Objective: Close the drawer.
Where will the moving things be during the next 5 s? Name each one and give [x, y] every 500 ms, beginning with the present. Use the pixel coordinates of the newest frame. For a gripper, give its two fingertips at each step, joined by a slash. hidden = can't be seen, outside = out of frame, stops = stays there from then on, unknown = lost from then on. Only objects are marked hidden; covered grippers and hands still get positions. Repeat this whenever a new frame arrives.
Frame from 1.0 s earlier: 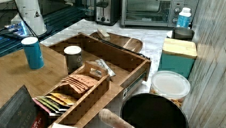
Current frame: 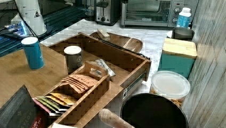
wooden drawer with black handle: [98, 62] [98, 62] [98, 62] [98, 62] [97, 63] [94, 65] [91, 66] [80, 74] [63, 85] [62, 86] [61, 87]
black robot gripper: outside [137, 10]/[139, 10] [132, 23]/[135, 23] [126, 39]/[128, 40] [121, 50]/[123, 50] [118, 51]/[120, 52] [114, 53]/[116, 53] [104, 58]/[106, 59] [89, 65]/[92, 66] [88, 66]/[91, 67] [87, 66]/[90, 67]

